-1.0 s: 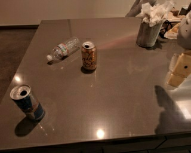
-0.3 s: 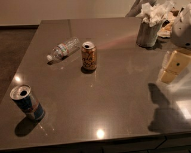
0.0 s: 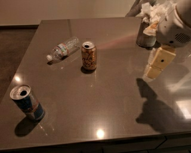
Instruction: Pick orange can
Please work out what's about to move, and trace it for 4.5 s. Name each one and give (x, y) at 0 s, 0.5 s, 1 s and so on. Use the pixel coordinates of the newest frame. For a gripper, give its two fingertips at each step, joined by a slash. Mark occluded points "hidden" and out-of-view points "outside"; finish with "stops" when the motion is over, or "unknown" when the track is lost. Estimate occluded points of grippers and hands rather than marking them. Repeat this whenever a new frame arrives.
robot gripper: (147, 79)/(144, 32) (127, 73)/(128, 32) (112, 68)/(116, 33) (103, 64)/(109, 34) (95, 63)/(102, 34) (89, 64)/(96, 35) (86, 65)/(92, 35) (85, 63)/(91, 38) (85, 59)/(87, 43) (85, 56)/(87, 45)

